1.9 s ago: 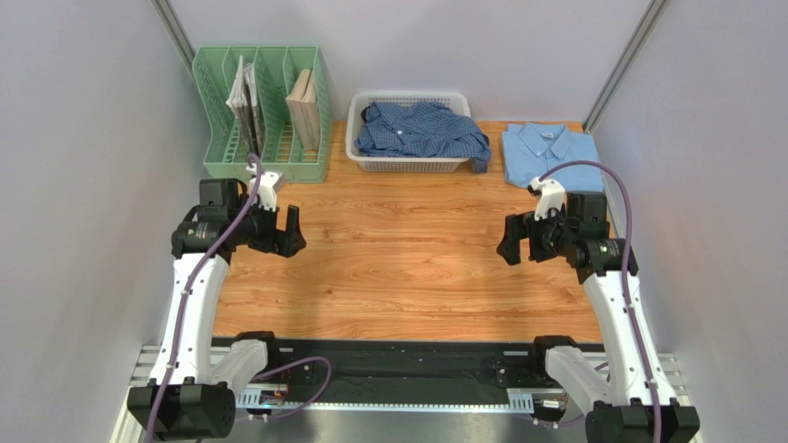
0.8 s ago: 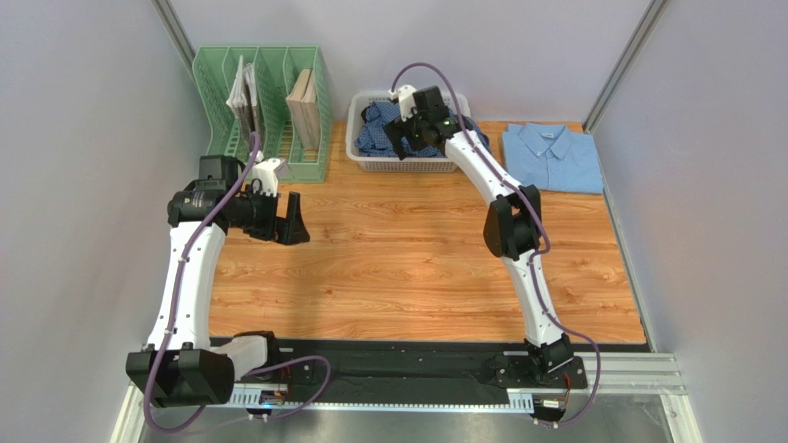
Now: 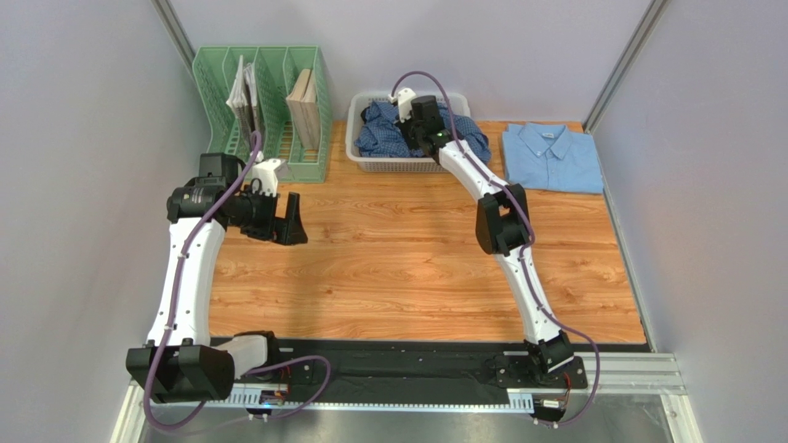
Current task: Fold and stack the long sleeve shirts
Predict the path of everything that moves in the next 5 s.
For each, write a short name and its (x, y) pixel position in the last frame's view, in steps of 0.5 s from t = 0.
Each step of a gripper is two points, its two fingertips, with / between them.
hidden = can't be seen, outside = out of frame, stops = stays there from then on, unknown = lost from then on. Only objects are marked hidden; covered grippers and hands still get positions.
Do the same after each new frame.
blue checked long sleeve shirt: (421, 133) (416, 99) (439, 229) (452, 288) (453, 290) (453, 290) (460, 284) (461, 280) stops
robot's left gripper: (277, 233)/(306, 239) (276, 216)/(305, 221) (281, 205)/(307, 211) (326, 245)/(336, 270) (366, 310)/(354, 342) (375, 335)/(363, 352) (393, 190)/(393, 190) (385, 169)/(385, 169) (377, 154)/(377, 154) (362, 145)/(362, 145) (359, 149)/(359, 149)
robot's right gripper: (410, 135)/(410, 135) (405, 26)/(406, 26) (517, 52)/(549, 45) (508, 259)/(535, 244) (522, 274)/(546, 263) (522, 257)/(546, 246) (512, 236)/(535, 218) (459, 249)/(476, 219) (421, 267)/(437, 233) (419, 252)/(437, 231) (417, 260)/(436, 232)

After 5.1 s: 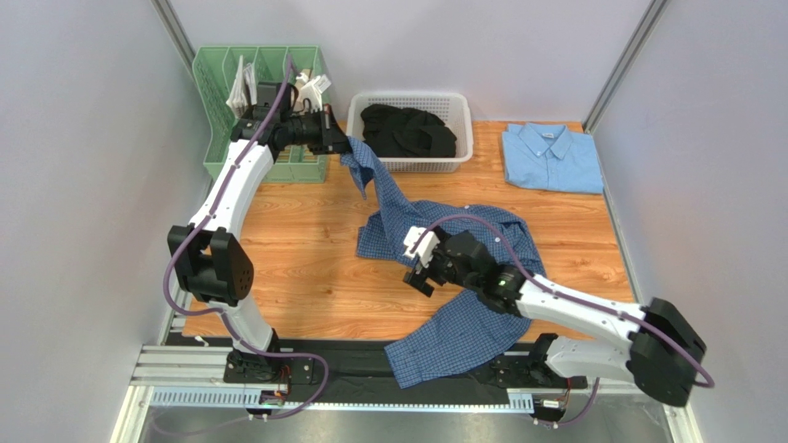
blue checked long sleeve shirt: (459, 276) (458, 272) (453, 256) (453, 258) (451, 252) (449, 244) (488, 258) (483, 265) (481, 260) (480, 259) (487, 257)
robot's left gripper: (356, 148)/(356, 148) (347, 148)/(347, 148) (357, 186)/(357, 186) (365, 188)/(365, 188) (366, 180)/(366, 180) (352, 174)/(352, 174) (353, 173)/(353, 173) (373, 166)/(373, 166) (371, 151)/(371, 151) (370, 151)/(370, 151) (384, 188)/(384, 188)
robot's right gripper: (408, 276)/(425, 244) (450, 232)/(450, 232) (506, 177)/(507, 175) (519, 191)/(534, 186) (461, 218)/(469, 208) (516, 206)/(516, 206) (579, 184)/(592, 166) (487, 219)/(503, 182) (454, 210)/(467, 180) (467, 190)/(482, 167) (495, 144)/(495, 144)

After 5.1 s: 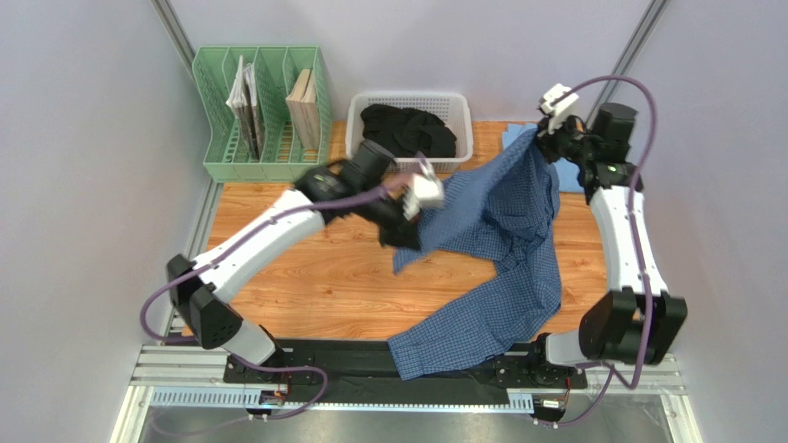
blue checked long sleeve shirt: (490, 256) (495, 272) (499, 277) (498, 269) (481, 219) (468, 185) (469, 232) (416, 262) (423, 286) stops
robot's left gripper: (419, 243)/(420, 246) (388, 198)/(391, 219) (400, 204)/(393, 225) (401, 210)/(401, 210) (338, 115)/(338, 115) (274, 120)/(274, 120) (175, 119)/(175, 119) (319, 176)/(319, 176) (339, 187)/(339, 187) (325, 187)/(333, 198) (326, 243)/(328, 247)
robot's right gripper: (527, 134)/(527, 134) (546, 173)/(546, 173) (552, 181)/(552, 181) (556, 177)/(556, 177) (594, 104)/(594, 104) (622, 82)/(622, 82) (688, 161)/(688, 161) (534, 175)/(534, 175) (520, 191)/(521, 190) (541, 197)/(562, 185) (523, 270)/(530, 262)

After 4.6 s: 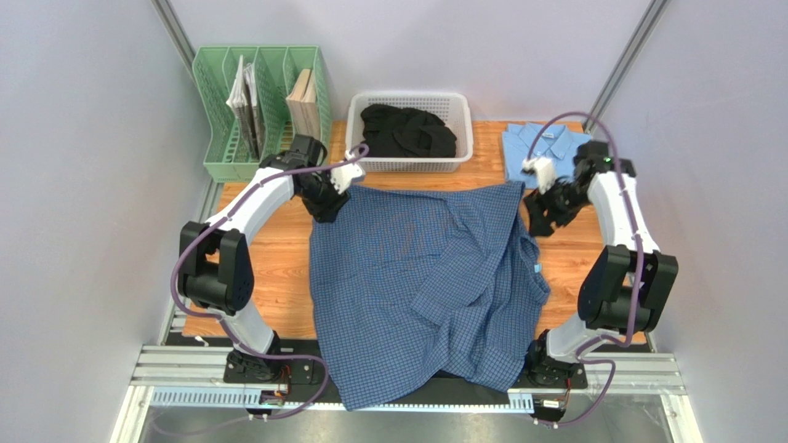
blue checked long sleeve shirt: (421, 285) (420, 284) (422, 279) (422, 278) (418, 275) (404, 265) (404, 265) (404, 265) (404, 265) (404, 265) (405, 271)
robot's left gripper: (328, 211)/(335, 222) (321, 237)/(322, 238) (312, 231)/(317, 237) (327, 223)/(334, 236) (318, 233)/(321, 238) (306, 217)/(311, 224) (305, 217)/(314, 227) (305, 217)/(313, 226) (305, 217)/(312, 224) stops
robot's right gripper: (531, 235)/(546, 222) (534, 264)/(537, 262) (538, 247)/(552, 234) (478, 275)/(480, 257) (491, 294)/(492, 276) (509, 302)/(507, 279) (472, 349)/(453, 319) (456, 369)/(447, 356) (483, 376)/(474, 365) (450, 358)/(448, 354) (479, 381)/(478, 380)

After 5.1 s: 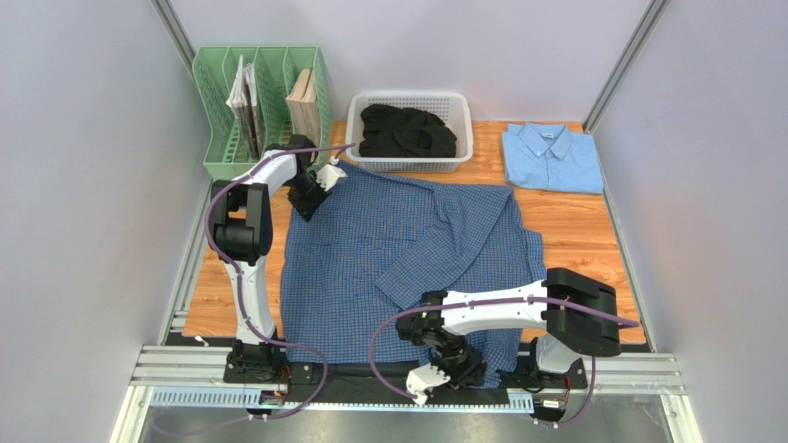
robot's left gripper: (306, 217)/(309, 220) (315, 208)/(326, 220) (302, 171)/(317, 185) (293, 162)/(316, 181) (295, 159)/(316, 178) (298, 142)/(310, 166) (333, 157)/(338, 177) (331, 160)/(334, 177) (334, 170)/(334, 170) (327, 173)/(327, 173) (317, 185)/(317, 185)
robot's right gripper: (482, 386)/(476, 381) (437, 303)/(431, 284) (428, 308)/(422, 281) (416, 298)/(412, 272) (417, 304)/(414, 290) (414, 254)/(414, 254) (469, 137)/(469, 137) (476, 120)/(476, 120) (477, 119)/(477, 119) (501, 115)/(501, 115) (523, 153)/(523, 153)

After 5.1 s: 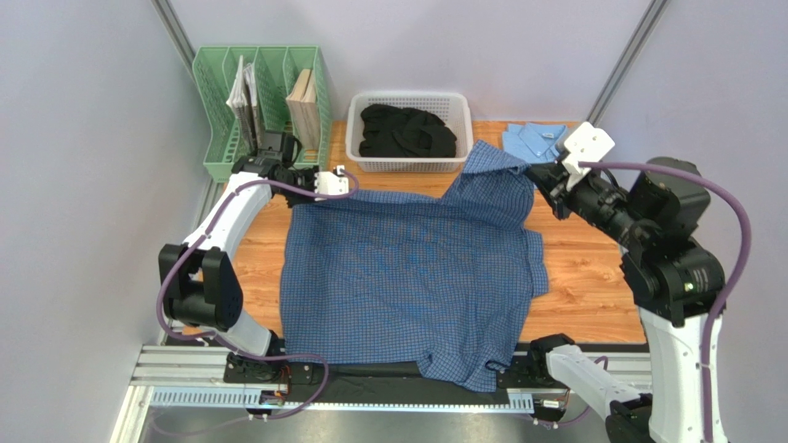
blue checked long sleeve shirt: (411, 276) (410, 288) (410, 290) (410, 290) (410, 290) (410, 290) (410, 290) (410, 290) (410, 290) (407, 262) (408, 256)
robot's left gripper: (315, 196)/(315, 196) (308, 233)/(308, 233) (309, 255)/(309, 256) (307, 189)/(323, 224) (364, 232)/(375, 269) (395, 247)/(396, 249) (356, 228)/(356, 228) (324, 235)/(333, 234) (326, 235)/(341, 245) (318, 225)/(330, 230) (343, 240)/(350, 261)
robot's right gripper: (526, 167)/(526, 167) (519, 230)/(519, 230) (503, 252)/(503, 252) (461, 234)/(461, 234) (423, 230)/(423, 230) (414, 243)/(414, 243) (449, 221)/(460, 208) (481, 232)/(491, 225) (490, 253)/(497, 249) (488, 232)/(494, 228) (502, 249)/(513, 233)

